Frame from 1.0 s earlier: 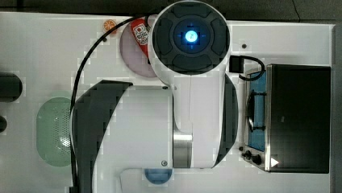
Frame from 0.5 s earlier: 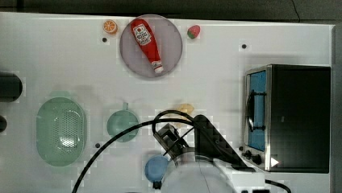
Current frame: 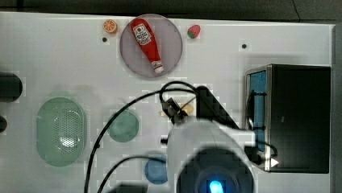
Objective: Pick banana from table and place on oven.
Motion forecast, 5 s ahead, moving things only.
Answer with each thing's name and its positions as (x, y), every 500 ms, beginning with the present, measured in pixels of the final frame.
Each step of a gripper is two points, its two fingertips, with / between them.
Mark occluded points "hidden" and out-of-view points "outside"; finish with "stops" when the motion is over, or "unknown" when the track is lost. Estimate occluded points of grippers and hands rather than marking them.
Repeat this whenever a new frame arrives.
peeled yellow toy banana: (180, 113) (180, 113) (180, 113) hidden hidden hidden (180, 109) (193, 95) (233, 92) (286, 117) (309, 130)
gripper: (199, 139)/(176, 110) (191, 122)/(174, 101) (189, 126)/(174, 108) (184, 125)/(170, 108) (181, 124)/(172, 114) (178, 112)/(173, 106) (184, 116)/(177, 107) (187, 112)/(178, 101) (236, 98)/(228, 87) (313, 124)/(305, 115) (334, 148)/(321, 134)

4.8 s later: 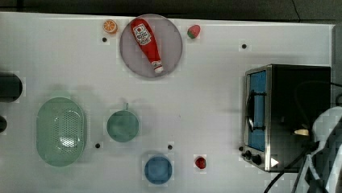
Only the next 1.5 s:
peeled yellow toy banana: (317, 133) (297, 126) hidden hidden
gripper: (328, 143)/(321, 134) (334, 144)/(313, 122) (310, 119)/(286, 98) (254, 130)/(229, 99)

